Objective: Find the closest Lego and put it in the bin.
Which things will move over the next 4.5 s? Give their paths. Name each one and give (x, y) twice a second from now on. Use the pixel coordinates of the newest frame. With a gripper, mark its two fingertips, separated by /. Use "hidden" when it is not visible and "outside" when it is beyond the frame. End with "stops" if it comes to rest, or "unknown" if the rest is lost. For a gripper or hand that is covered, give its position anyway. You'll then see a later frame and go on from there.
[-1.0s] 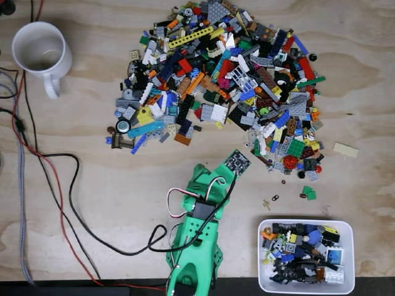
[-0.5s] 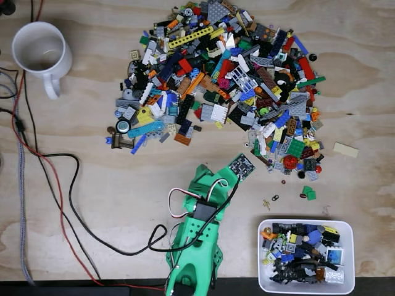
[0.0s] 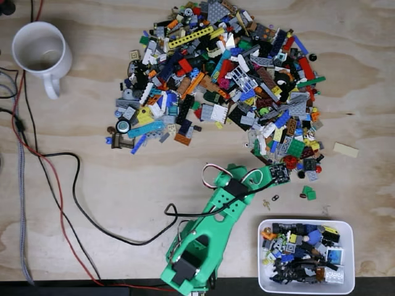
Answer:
gripper: (234, 187)/(236, 200) (247, 189)/(241, 199) (258, 197)/(252, 207) (270, 199)/(266, 211) (272, 200)/(270, 209) (270, 192)/(270, 197) (270, 190)/(270, 194) (281, 187)/(281, 191) (292, 225)/(291, 229) (288, 222)/(285, 235)

